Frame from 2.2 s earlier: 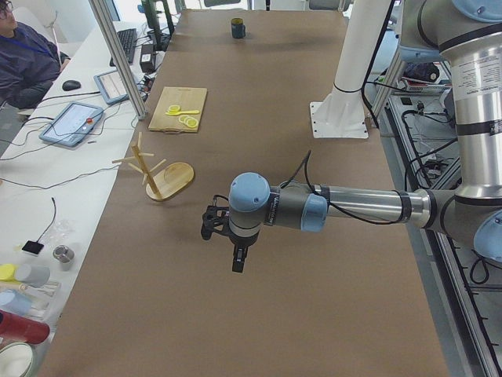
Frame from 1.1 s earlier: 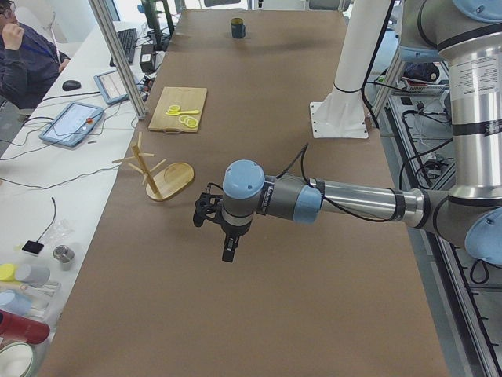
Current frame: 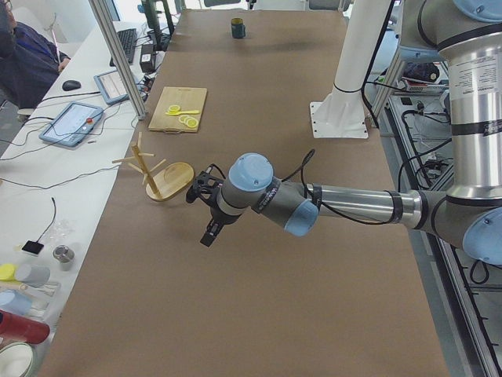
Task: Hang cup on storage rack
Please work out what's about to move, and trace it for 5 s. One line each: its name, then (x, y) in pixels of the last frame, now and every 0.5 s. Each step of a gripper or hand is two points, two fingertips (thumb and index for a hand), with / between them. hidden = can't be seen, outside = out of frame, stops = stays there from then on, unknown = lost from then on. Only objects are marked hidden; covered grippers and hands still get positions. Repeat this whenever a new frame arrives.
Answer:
robot's right gripper: (251, 10)/(248, 3) (249, 20)/(245, 14) (253, 25)/(248, 20) (255, 29)/(249, 23) (251, 33)/(246, 27) (251, 35)/(246, 28) (251, 34)/(246, 29) (242, 29)/(239, 25) (232, 22)/(232, 18) (234, 25)/(236, 20) (235, 26)/(236, 23)

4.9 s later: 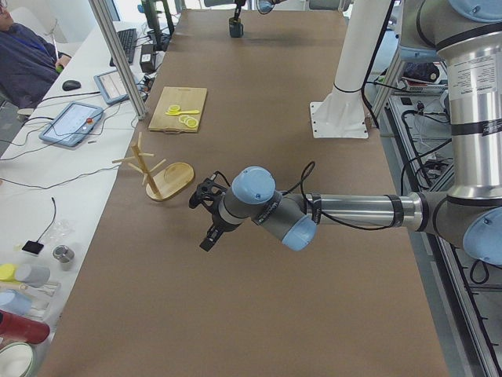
dark teal cup with yellow inside: (235, 27) (236, 27) (233, 27) (231, 30) (231, 41) (232, 53) (234, 71) (236, 88) (239, 105) (242, 110) (243, 112)
robot's right gripper: (235, 26)/(236, 23) (236, 26)/(236, 26) (234, 27)/(234, 27) (229, 24)/(229, 23) (227, 29)/(227, 29) (228, 51)/(229, 50) (234, 66)/(235, 65) (230, 84)/(231, 84) (232, 101)/(233, 101) (235, 107)/(236, 107) (235, 108)/(236, 108)

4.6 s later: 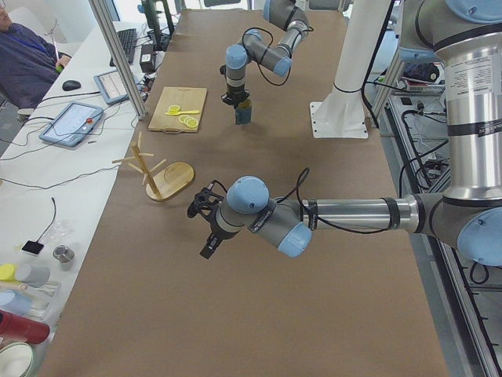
robot's left gripper: (206, 251)/(221, 228) (206, 251)/(221, 228) (206, 251)/(221, 228) (206, 251)/(221, 228) (206, 251)/(221, 228) (207, 251)/(221, 227) (201, 239)/(216, 215) (194, 200)/(209, 180) (199, 175)/(215, 158) (209, 152)/(222, 137) (214, 142)/(227, 129)
robot's right gripper: (236, 108)/(237, 107) (235, 108)/(236, 108) (234, 109)/(235, 109) (235, 110)/(235, 110) (234, 110)/(235, 110) (225, 108)/(237, 102) (214, 90)/(227, 81) (216, 66)/(223, 56) (220, 45)/(223, 35) (231, 22)/(231, 13) (247, 2)/outside

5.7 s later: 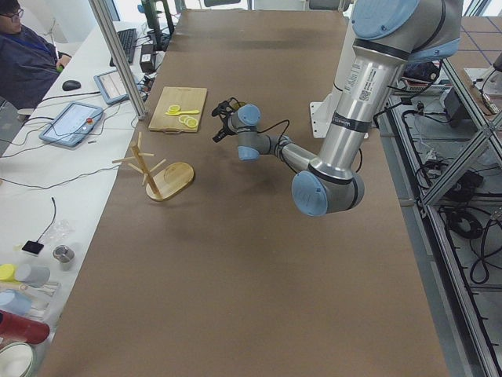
human hand on the left: outside outside (57, 62)/(63, 65) (56, 62)/(61, 65) (55, 61)/(60, 66) (51, 59)/(55, 63) (45, 55)/(49, 59) (40, 51)/(44, 55) (44, 55)/(49, 58) (50, 59)/(55, 62) (54, 62)/(60, 65)
human hand on the right: (61, 58)/(56, 65) (58, 57)/(55, 63) (55, 55)/(54, 61) (55, 61)/(52, 67) (56, 69)/(51, 76) (55, 70)/(49, 79) (52, 69)/(47, 77) (50, 67)/(44, 76) (51, 69)/(46, 77) (53, 71)/(48, 78) (55, 72)/(49, 79)
robot's left gripper: (216, 138)/(228, 128) (224, 138)/(235, 128) (231, 136)/(242, 127) (236, 132)/(244, 126) (237, 129)/(243, 125) (236, 128)/(242, 124) (231, 129)/(236, 125) (229, 127)/(235, 123) stops

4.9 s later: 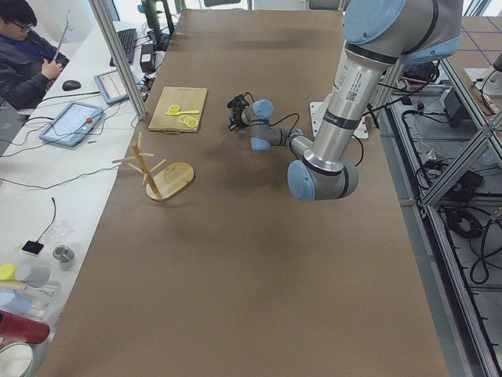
dark teal cup with yellow inside: (240, 115) (236, 106) (228, 96) (216, 93) (201, 96) (186, 100) (172, 103) (157, 105) (150, 113) (144, 121) (144, 126)
robot's left gripper: (232, 125)/(232, 125) (231, 118)/(231, 117) (231, 110)/(231, 109) (226, 106)/(226, 105) (216, 106)/(216, 105) (200, 110)/(200, 109) (186, 108)/(185, 107) (172, 107)/(172, 107) (164, 115)/(163, 115) (160, 119)/(159, 119) (159, 122)/(158, 122)
robot's right gripper: outside outside outside outside (253, 7)/(253, 0) (250, 12)/(251, 5) stops

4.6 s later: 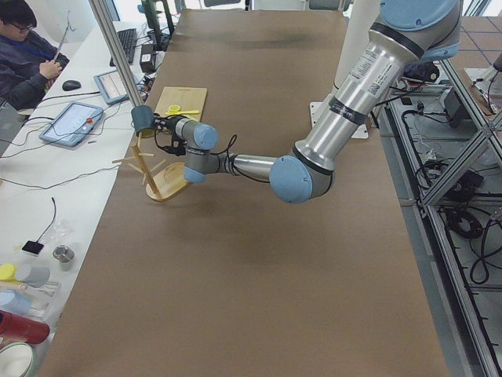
dark teal cup with yellow inside: (144, 122) (144, 127) (145, 133) (146, 135) (145, 137) stops
robot's left gripper: (160, 119)/(159, 119) (159, 124)/(158, 124) (161, 131)/(160, 130) (162, 134)/(161, 133) (162, 136)/(161, 135) (162, 136)/(161, 136) (167, 137)/(157, 134) (174, 135)/(156, 129) (187, 125)/(169, 117) (203, 127)/(192, 110) (214, 154)/(218, 133)

